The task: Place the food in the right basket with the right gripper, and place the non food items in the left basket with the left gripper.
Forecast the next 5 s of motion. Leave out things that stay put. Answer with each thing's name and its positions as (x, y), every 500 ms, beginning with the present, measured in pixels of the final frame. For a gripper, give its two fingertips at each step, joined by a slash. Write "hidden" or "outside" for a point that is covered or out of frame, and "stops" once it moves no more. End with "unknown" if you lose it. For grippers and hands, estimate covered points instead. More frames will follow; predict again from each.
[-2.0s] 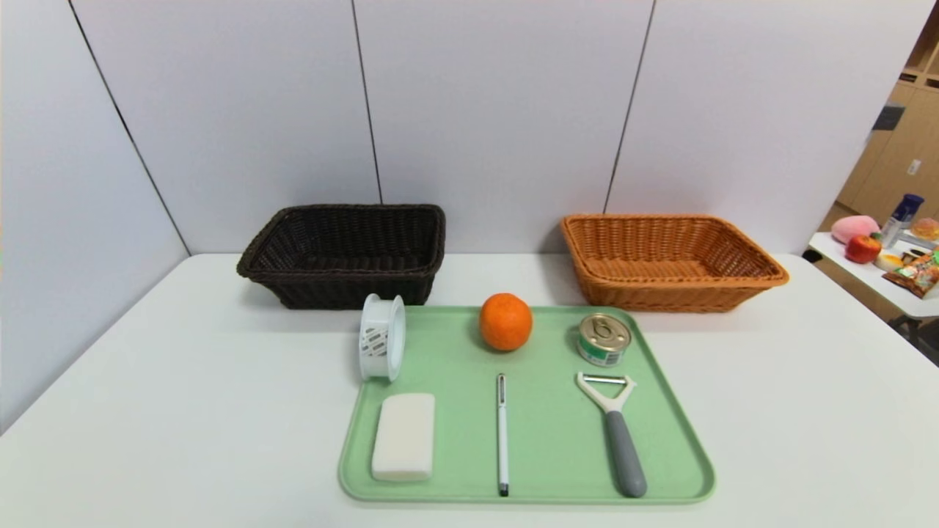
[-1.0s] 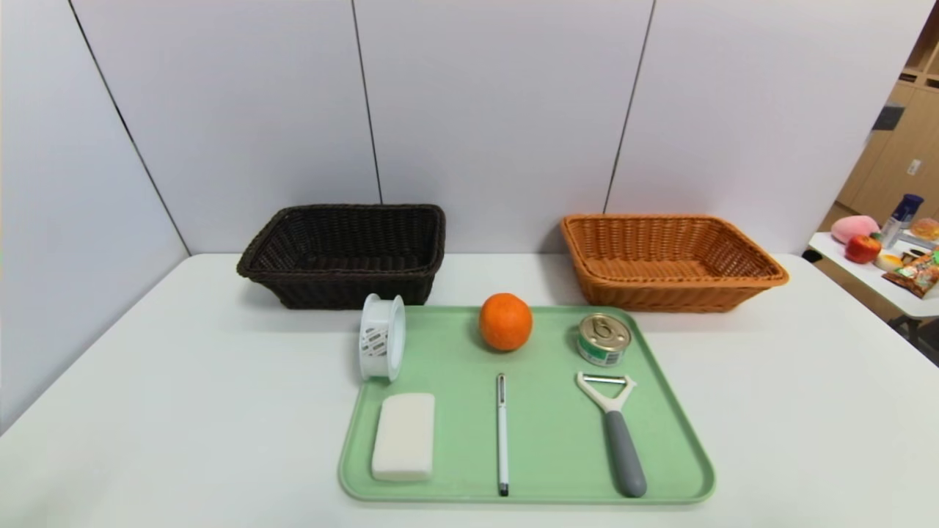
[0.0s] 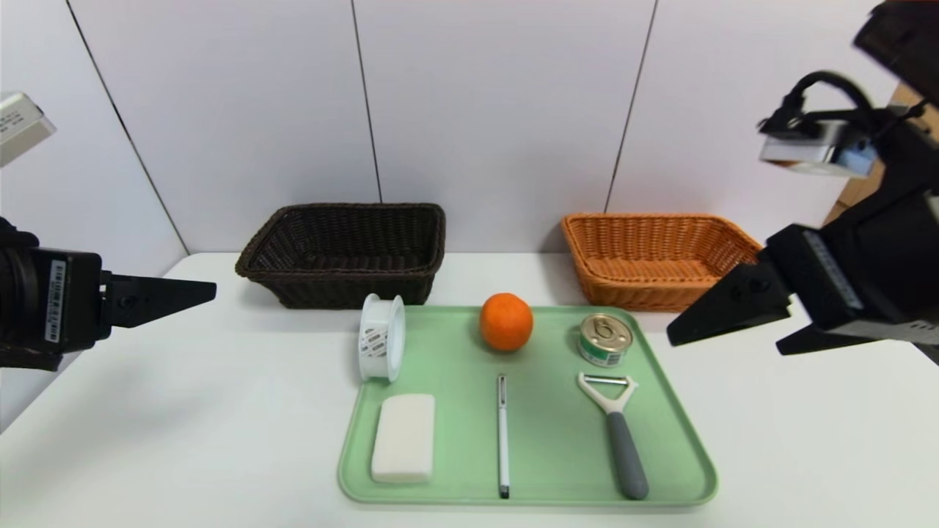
peeler with grey handle: (616, 428) (616, 428) (616, 428) (616, 428) (616, 428) (615, 429) (614, 429) (611, 432) (603, 432) (581, 389) (531, 252)
robot's left gripper: (93, 287)/(198, 297) (127, 304)/(228, 308) (129, 303)/(229, 306) (135, 304)/(233, 308) (142, 305)/(239, 309) (145, 307)/(242, 310) (150, 308)/(245, 312) (148, 308)/(244, 311) stops
robot's right gripper: (681, 340)/(786, 343) (589, 426)/(698, 417) (599, 461)/(701, 447) (588, 461)/(683, 454) (581, 451)/(674, 451) (579, 457)/(671, 455) (601, 461)/(651, 460) (621, 464)/(635, 463) (608, 464)/(622, 465) (606, 444)/(621, 445) (517, 264)/(529, 264)

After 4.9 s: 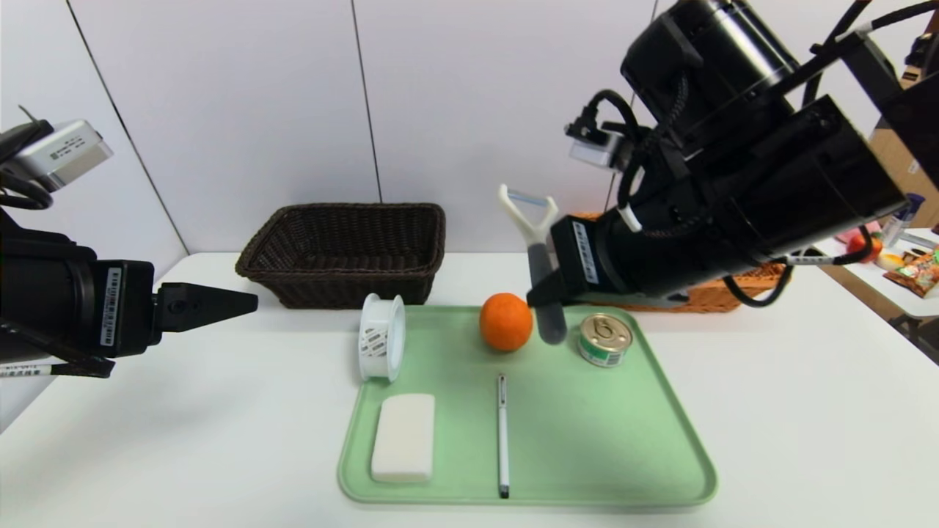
peeler with grey handle: (538, 260) (482, 203) (425, 147) (416, 183) (381, 247) (357, 275) stops
robot's left gripper: (143, 308)/(239, 308) (138, 318)/(235, 319) (128, 355)/(225, 361) (128, 368)/(225, 375) (127, 368)/(223, 375) (124, 365)/(220, 372) (130, 351)/(224, 358) (128, 356)/(223, 364) stops
robot's right gripper: (536, 290)/(548, 291) (430, 164)/(441, 166) (415, 173)/(425, 173) (410, 206)/(419, 206) (399, 215)/(428, 213) (392, 171)/(447, 170) (484, 196)/(560, 192) (504, 266)/(583, 268) (493, 315)/(568, 312) (482, 320)/(553, 316) (473, 323)/(541, 320)

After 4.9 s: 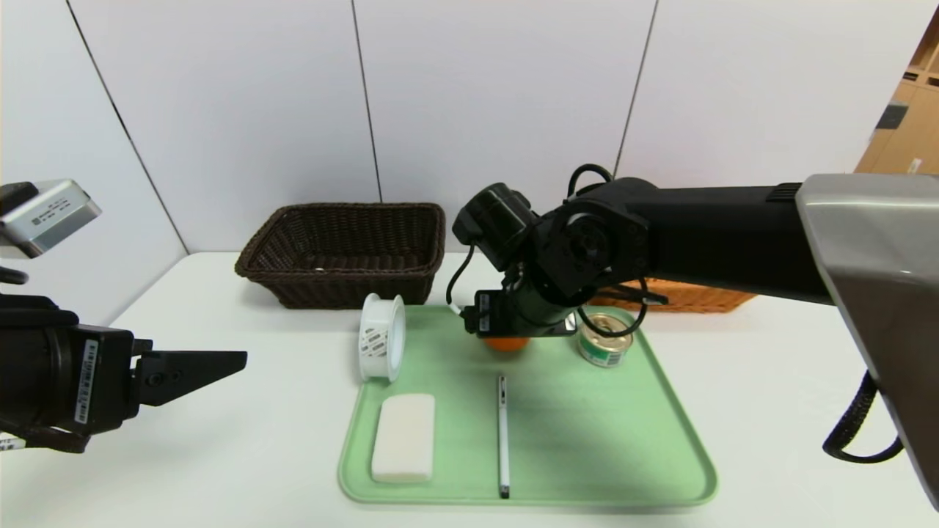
orange: (505, 321) (505, 321) (505, 321) (505, 320) (536, 300) (613, 250) (691, 201) (676, 225) (662, 250) (656, 261) (657, 262)
robot's left gripper: (133, 356)/(227, 367) (134, 359)/(227, 370) (134, 364)/(228, 376) (126, 372)/(220, 385) (126, 369)/(220, 382) (149, 356)/(235, 368) (163, 340)/(246, 351) (162, 337)/(245, 348) (166, 324)/(248, 333) (172, 313)/(255, 319) (182, 286)/(267, 287)
robot's right gripper: (478, 326)/(547, 322) (471, 328)/(535, 324) (472, 325)/(535, 323) (482, 327)/(527, 325) (485, 298)/(532, 299) (592, 185)/(645, 195) (664, 203)/(710, 214) (646, 240)/(687, 247) (636, 244)/(686, 251) (644, 195)/(706, 204) (648, 223)/(727, 236)

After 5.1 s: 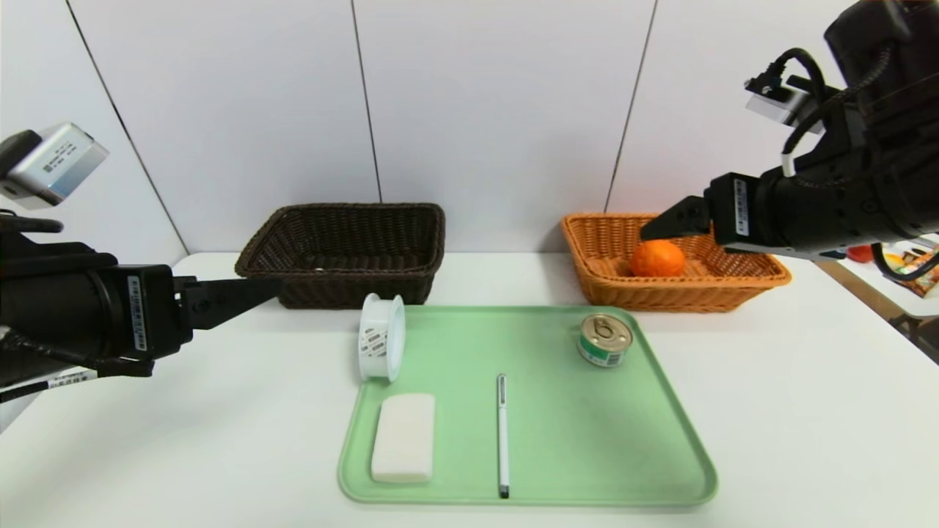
robot's left gripper: (184, 291)/(269, 292) (185, 302)/(269, 300) (205, 291)/(286, 289) (220, 302)/(299, 300) stops
robot's right gripper: (658, 233)/(741, 243) (712, 314)/(806, 312) (673, 357)/(753, 352) (615, 354)/(681, 347) (607, 375)/(672, 363) (600, 381)/(664, 367) (592, 369)/(654, 356) (582, 357)/(642, 347) (576, 356)/(635, 346) (574, 357)/(633, 346) (598, 366)/(662, 352)

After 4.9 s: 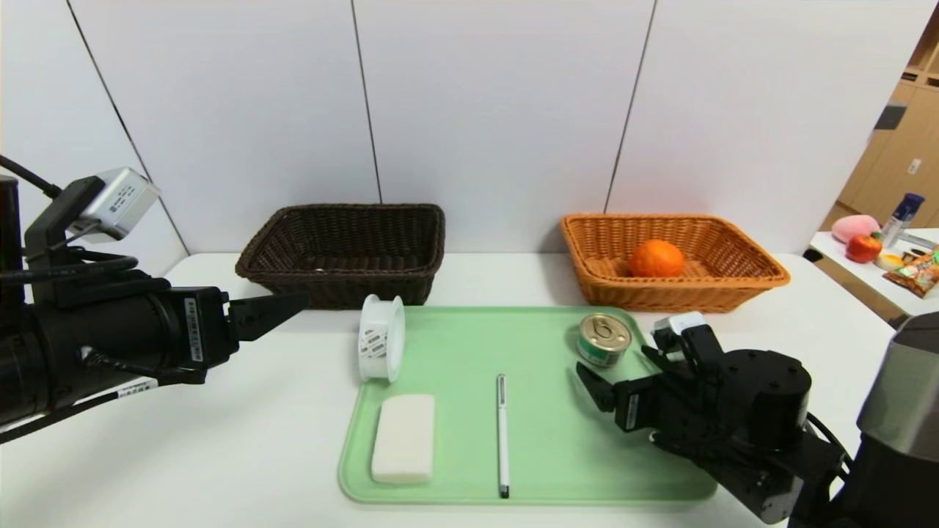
robot's right gripper: (593, 368)/(656, 354) (621, 343)/(690, 330) (627, 326)/(692, 304) (625, 361)/(687, 336) (602, 372)/(661, 348) (589, 364)/(646, 342) (586, 364)/(642, 344) (578, 353)/(633, 334) (574, 346)/(628, 328) (574, 345)/(628, 327) (577, 346)/(621, 331)

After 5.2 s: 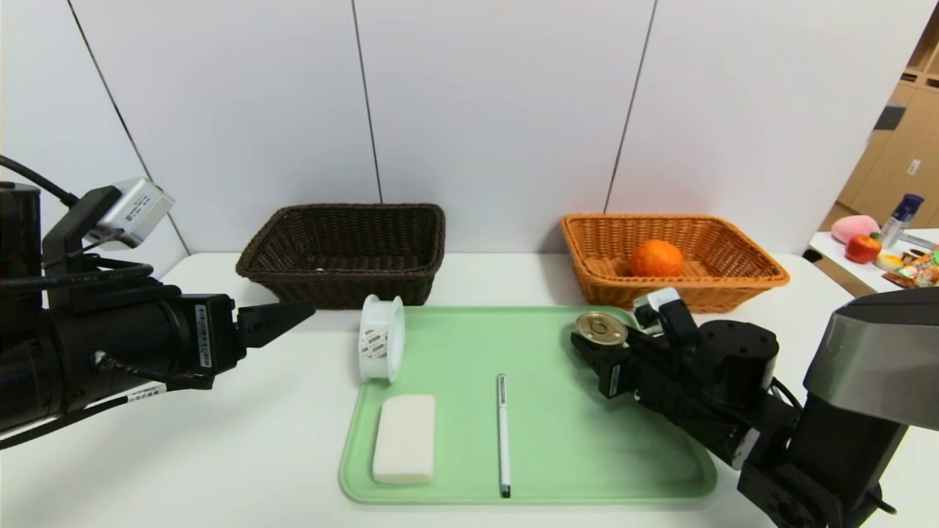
small green tin can: (600, 336) (606, 327) (632, 273) (682, 184) (716, 160) (716, 201) (709, 224) (702, 232) (696, 247) (694, 267) (693, 268)
robot's left gripper: (224, 313)/(303, 313) (224, 313)/(302, 313) (224, 313)/(303, 314) (222, 311)/(300, 312) (220, 311)/(299, 311) (222, 312)/(300, 312) (222, 317)/(301, 318) (222, 318)/(301, 318) (222, 317)/(300, 318) (214, 297)/(294, 296) (183, 288)/(275, 282)
robot's right gripper: (583, 347)/(615, 336) (582, 347)/(613, 336) (607, 295)/(643, 282) (665, 163)/(706, 159) (716, 158)/(752, 161) (711, 200)/(744, 205) (699, 221)/(731, 226) (692, 228)/(723, 232) (685, 229)/(728, 235) (708, 179)/(770, 186) (752, 228)/(836, 232)

